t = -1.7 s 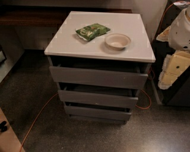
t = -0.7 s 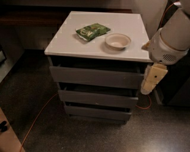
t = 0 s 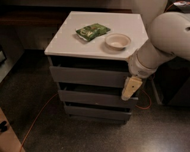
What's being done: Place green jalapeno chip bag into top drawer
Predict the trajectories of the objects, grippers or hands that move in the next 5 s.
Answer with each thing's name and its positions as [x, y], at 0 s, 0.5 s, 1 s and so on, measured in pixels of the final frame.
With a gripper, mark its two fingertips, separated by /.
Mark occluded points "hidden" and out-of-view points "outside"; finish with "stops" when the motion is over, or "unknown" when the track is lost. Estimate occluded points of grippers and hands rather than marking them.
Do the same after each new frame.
gray drawer: [100, 63] [100, 63] [100, 63] [100, 63] [100, 63] [100, 63] [100, 63] [100, 66] [99, 71] [99, 74] [99, 76]
robot gripper: [124, 99]/[125, 60] [117, 100]/[119, 64] [113, 99]/[115, 65] [110, 97]/[113, 65] [108, 95]/[110, 66] [107, 91]/[110, 66] [107, 84]/[109, 69] [108, 82]/[110, 74] [110, 87]/[111, 81] [110, 90]/[111, 84] [111, 92]/[111, 86]

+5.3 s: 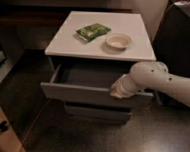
gray drawer: [99, 77] [98, 80] [98, 81] [98, 82] stops
robot gripper: [111, 94]/[111, 88] [110, 96]/[111, 91] [109, 96]/[109, 91] [107, 94]/[107, 89] [105, 92]/[105, 88] [104, 77]/[104, 70] [102, 61]/[103, 53] [94, 58]/[99, 29] [93, 57]/[99, 23] [91, 51]/[97, 20] [89, 47]/[96, 20]

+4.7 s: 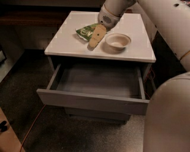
green jalapeno chip bag: [92, 31] [92, 31] [92, 31] [92, 31] [92, 31] [92, 31] [88, 31] [81, 30] [72, 29] [66, 31] [65, 32]
robot gripper: [90, 49]/[96, 20] [89, 46]/[95, 20] [88, 43]/[94, 20] [86, 41]/[93, 21] [85, 43]/[92, 24] [84, 43]/[91, 27] [84, 39]/[88, 29] [80, 32]/[82, 27] [71, 28]/[73, 25] [65, 29]/[67, 26] [64, 30]/[66, 27]

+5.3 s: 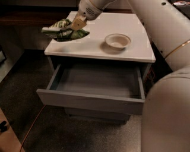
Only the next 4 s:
green jalapeno chip bag: [65, 31] [64, 36] [64, 41] [66, 48] [73, 61] [79, 74] [84, 80] [87, 82] [87, 87]
robot gripper: [64, 29]/[66, 26] [64, 34]/[66, 30] [63, 38]/[65, 35] [65, 46]/[67, 43] [72, 60]/[73, 56] [78, 73]/[80, 69] [83, 80]/[85, 76] [85, 83]/[87, 77] [85, 89]/[87, 76]

